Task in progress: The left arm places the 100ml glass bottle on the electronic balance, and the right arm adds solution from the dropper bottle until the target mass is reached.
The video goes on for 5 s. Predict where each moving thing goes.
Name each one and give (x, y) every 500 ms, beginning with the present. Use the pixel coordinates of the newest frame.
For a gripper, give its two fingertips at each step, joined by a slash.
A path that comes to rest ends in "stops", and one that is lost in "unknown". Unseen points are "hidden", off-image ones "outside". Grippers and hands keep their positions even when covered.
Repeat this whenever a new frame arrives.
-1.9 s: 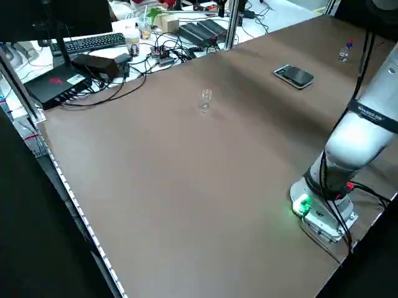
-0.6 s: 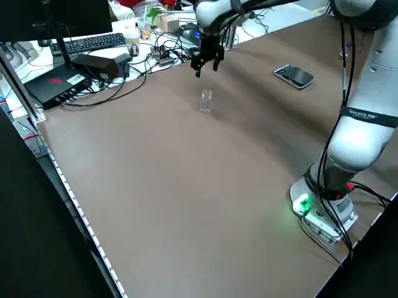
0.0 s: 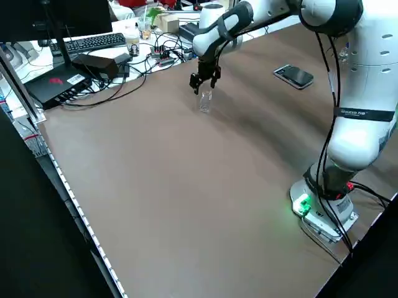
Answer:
clear glass bottle: (206, 101) (206, 101) (206, 100) (205, 98) (215, 92) (238, 78) (261, 64) (278, 58) (287, 58) (296, 59) (300, 64)
left gripper: (197, 94)/(213, 88) (200, 98)/(214, 92) (201, 98)/(213, 93) (201, 97)/(212, 93) (211, 90)/(220, 87) (236, 76)/(243, 72) (260, 62)/(265, 58) (277, 55)/(281, 51) (286, 56)/(290, 52) (295, 57)/(299, 54) (300, 61)/(303, 58)

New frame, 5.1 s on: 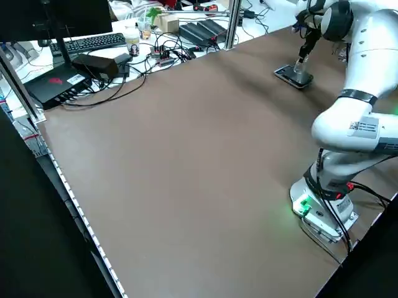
dropper with red bulb: (347, 48) (347, 48) (347, 48) (347, 48) (347, 48) (347, 48) (347, 48) (350, 43) (356, 30) (358, 21) (356, 16)
left gripper: (300, 63)/(304, 59) (297, 65)/(301, 61) (286, 54)/(292, 48) (274, 43)/(282, 35) (262, 33)/(272, 23) (242, 30)/(256, 23) (222, 28)/(240, 23) (212, 27)/(232, 23) outside outside outside

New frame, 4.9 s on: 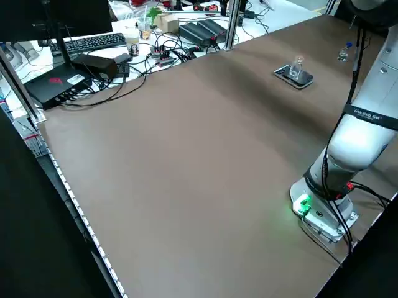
dropper with red bulb: (356, 16) (351, 17) (346, 19) (340, 20) (332, 24) (325, 27) (317, 31) (311, 35) (309, 39) (308, 42) (307, 44)
right gripper: outside outside outside (342, 9)/(346, 11) (335, 13)/(338, 15) (327, 16)/(331, 18) (320, 20)/(323, 22) (314, 24)/(318, 26) (312, 29)/(316, 31) (310, 33)/(314, 35) (309, 35)/(313, 37)

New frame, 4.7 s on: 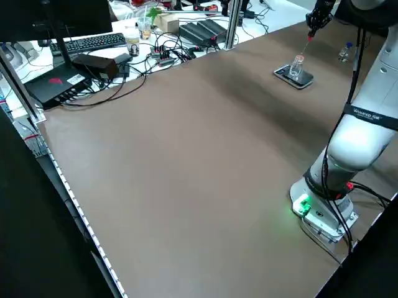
dropper with red bulb: (307, 44) (307, 44) (307, 44) (307, 42) (309, 40) (310, 37) (324, 24) (343, 13) (356, 15) (356, 19) (357, 24)
right gripper: (309, 35)/(313, 37) (309, 35)/(313, 37) (309, 35)/(312, 37) (310, 34)/(313, 35) (311, 30)/(315, 32) (313, 27)/(317, 28) (327, 13)/(330, 15) (346, 2)/(350, 4) (360, 4)/(363, 5) (360, 8)/(363, 9) (361, 13)/(364, 14)

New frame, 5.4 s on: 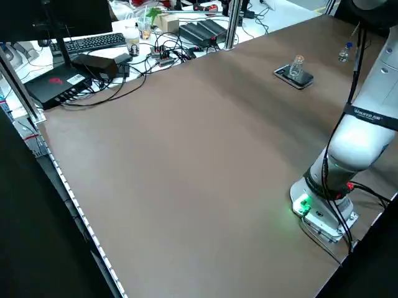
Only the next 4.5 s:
dropper with red bulb: (358, 27) (357, 31) (356, 34) (356, 34) (354, 36) (352, 39) (352, 40) (350, 42) (349, 45) (347, 48)
right gripper: (361, 16)/(364, 17) (361, 20)/(364, 21) (360, 22)/(363, 24) (360, 22)/(363, 24) (358, 26)/(361, 27) (355, 30)/(359, 31) (354, 30)/(360, 32) outside outside outside

